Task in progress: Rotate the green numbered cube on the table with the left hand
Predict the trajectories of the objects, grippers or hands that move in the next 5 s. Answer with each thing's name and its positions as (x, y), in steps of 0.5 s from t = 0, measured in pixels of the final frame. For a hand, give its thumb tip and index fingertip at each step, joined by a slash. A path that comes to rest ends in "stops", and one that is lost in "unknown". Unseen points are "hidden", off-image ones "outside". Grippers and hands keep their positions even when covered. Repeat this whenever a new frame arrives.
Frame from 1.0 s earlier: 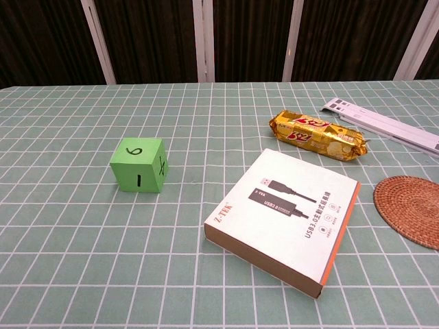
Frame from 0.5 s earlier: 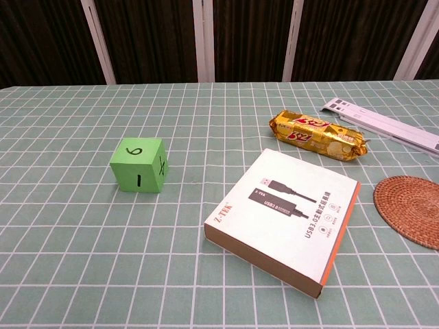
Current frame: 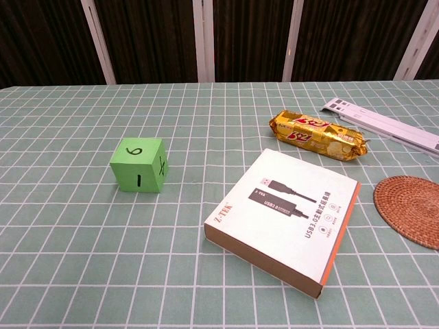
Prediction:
green numbered cube: (140, 164) (140, 164) (140, 164) (144, 165) (154, 166) (166, 163) (176, 161) (185, 158) (192, 155) (187, 150) (171, 146)
left robot hand: outside outside (26, 166)/(63, 144) (73, 188)/(107, 166) (95, 198)/(129, 175) (119, 198)/(151, 175) (140, 195)/(172, 172) (161, 188)/(189, 165) (179, 177)/(204, 155) (184, 166)/(206, 145) (173, 156)/(193, 135)

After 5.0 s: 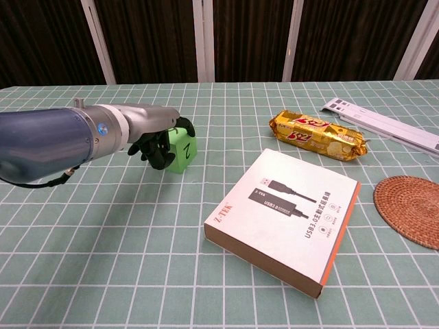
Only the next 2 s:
green numbered cube: (171, 146) (156, 143) (152, 143) stops
left robot hand: (173, 156)/(193, 135) (159, 154)/(178, 134) (155, 148)/(174, 127) (137, 114)/(159, 77) (67, 100)/(93, 43)

